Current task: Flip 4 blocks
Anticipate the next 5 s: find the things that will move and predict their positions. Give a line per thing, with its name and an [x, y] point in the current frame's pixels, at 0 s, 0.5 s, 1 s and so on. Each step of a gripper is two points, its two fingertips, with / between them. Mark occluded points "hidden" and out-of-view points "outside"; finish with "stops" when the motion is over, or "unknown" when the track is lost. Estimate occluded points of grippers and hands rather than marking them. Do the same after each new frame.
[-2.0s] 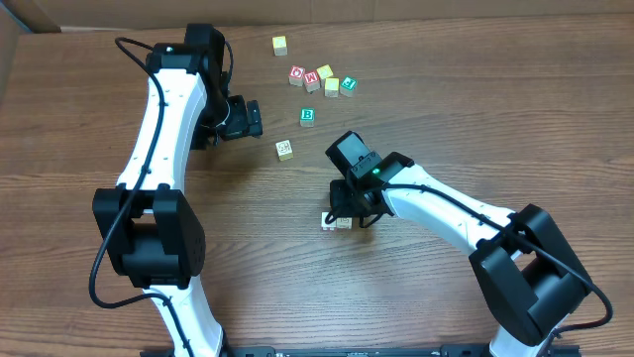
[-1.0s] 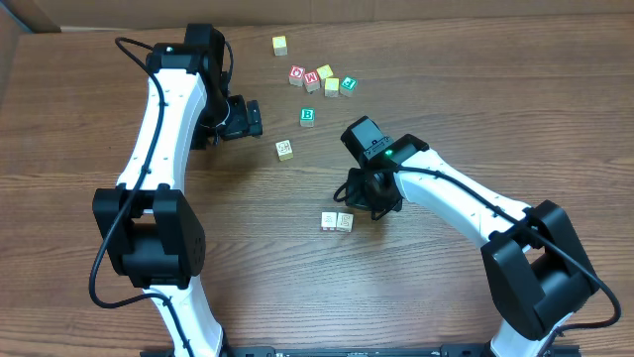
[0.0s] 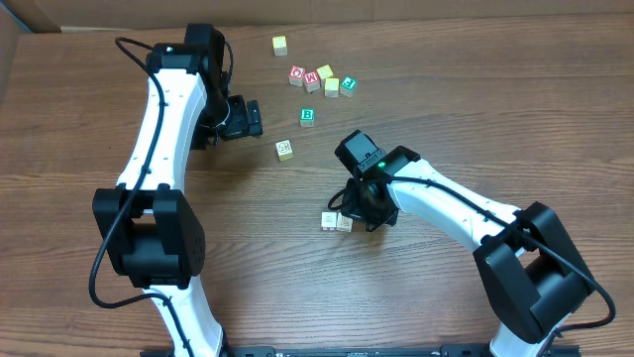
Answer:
robot's right gripper: [360, 215]/[360, 215] [354, 213]/[354, 213] [353, 207]/[353, 207] [329, 185]/[329, 185] [326, 205]/[326, 205] [328, 206]/[328, 206] [329, 207]/[329, 207] [360, 192]/[360, 192] [361, 214]/[361, 214] [358, 216]/[358, 216] [356, 221]/[356, 221]

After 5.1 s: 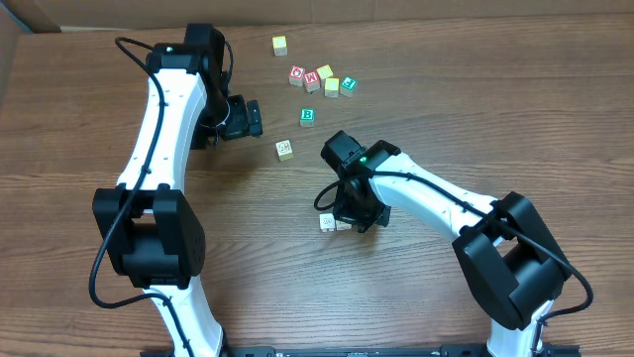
white block with yellow side: [284, 150] [284, 150] [284, 150] [284, 150] [284, 150] [282, 152] [281, 152] [279, 156] [275, 155] [300, 190] [303, 211]
robot's left gripper: [209, 146]/[256, 135] [209, 146]/[256, 135] [253, 135]/[254, 135] [276, 132]/[306, 127] [274, 143]/[300, 139] [271, 149]/[287, 146] [278, 148]/[285, 147] [275, 152]/[283, 151] [271, 149]/[282, 148] [294, 188]/[304, 188] [297, 208]/[307, 208]
robot's right gripper: [355, 222]/[355, 222] [355, 225]/[355, 225] [388, 176]/[397, 180] [424, 153]/[462, 176] stops

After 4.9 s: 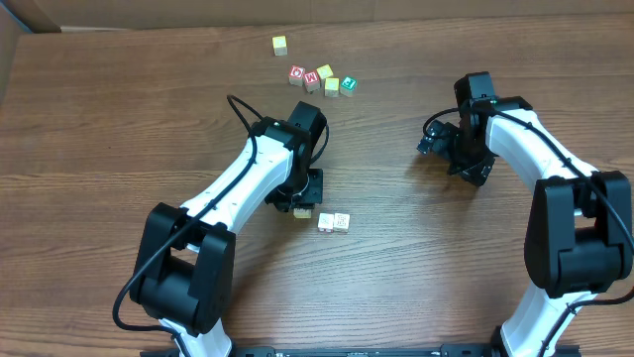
robot's left gripper: [297, 206]/[306, 206] [299, 212]/[313, 213] [294, 195]/[310, 194] [315, 187]/[315, 187] [310, 195]/[310, 195] [308, 192]/[309, 192] [307, 196]/[307, 196] [311, 198]/[311, 198] [311, 205]/[311, 205] [313, 207]/[313, 207] [298, 204]/[298, 204]

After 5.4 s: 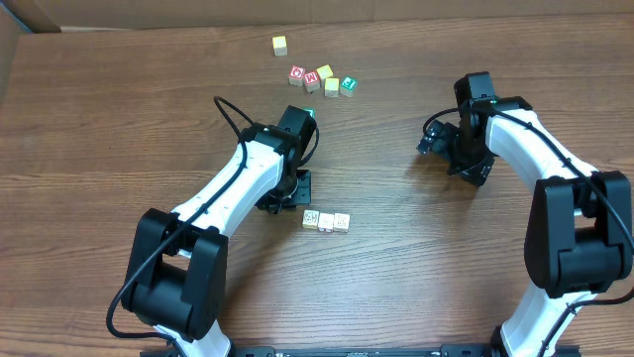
robot's left gripper: [287, 205]/[287, 205] [290, 203]/[290, 203] [288, 213]/[288, 213] [295, 211]/[295, 211] [296, 211]/[296, 211] [297, 215]/[297, 215] [293, 217]/[293, 217] [208, 184]/[249, 164] [202, 185]/[243, 164] stops
robot's right gripper: [424, 152]/[462, 175] [425, 185]/[426, 186] [372, 217]/[372, 217] [355, 222]/[355, 222] [353, 222]/[353, 222] [349, 218]/[349, 218] [352, 218]/[352, 218] [331, 125]/[359, 129] [287, 120]/[316, 117] [294, 106]/[323, 103] [298, 113]/[321, 110]

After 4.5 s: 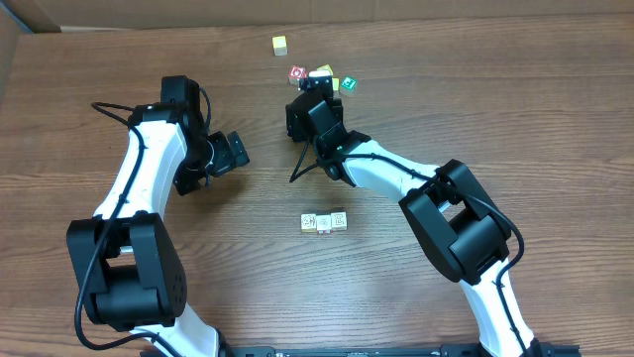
green letter B block: hidden hidden hidden hidden [324, 138] hidden hidden hidden hidden hidden [356, 224]
robot's right gripper: [294, 106]/[323, 103] [298, 113]/[321, 110] [304, 116]/[313, 114] [338, 114]/[345, 114] [331, 147]/[372, 148] [304, 140]/[340, 142] [314, 132]/[338, 136] [317, 134]/[338, 140] [340, 136]/[351, 139] [362, 197]/[374, 198] [347, 215]/[375, 219]

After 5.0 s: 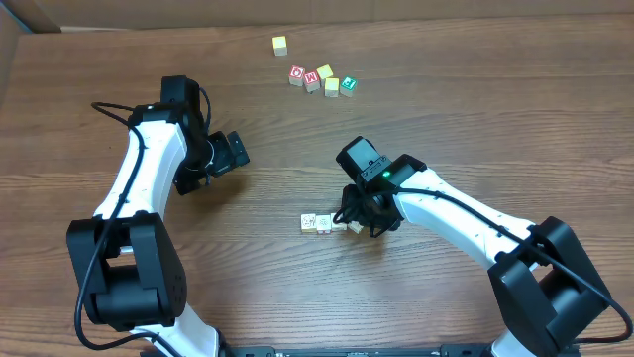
robot's left gripper: [202, 184]/[243, 163] [202, 184]/[243, 163] [202, 184]/[243, 163] [202, 184]/[243, 163] [202, 184]/[243, 163] [202, 184]/[243, 163] [202, 184]/[243, 163] [202, 184]/[243, 163] [202, 184]/[243, 163] [239, 189]/[241, 188] [271, 223]/[271, 223]
robot's right gripper: [347, 215]/[375, 219] [374, 220]/[378, 221] [374, 224]/[374, 224] [370, 222]/[370, 222] [365, 215]/[365, 215] [366, 232]/[367, 232] [356, 232]/[357, 233] [360, 239]/[361, 239] [372, 214]/[372, 214] [382, 213]/[382, 213] [384, 208]/[384, 208]

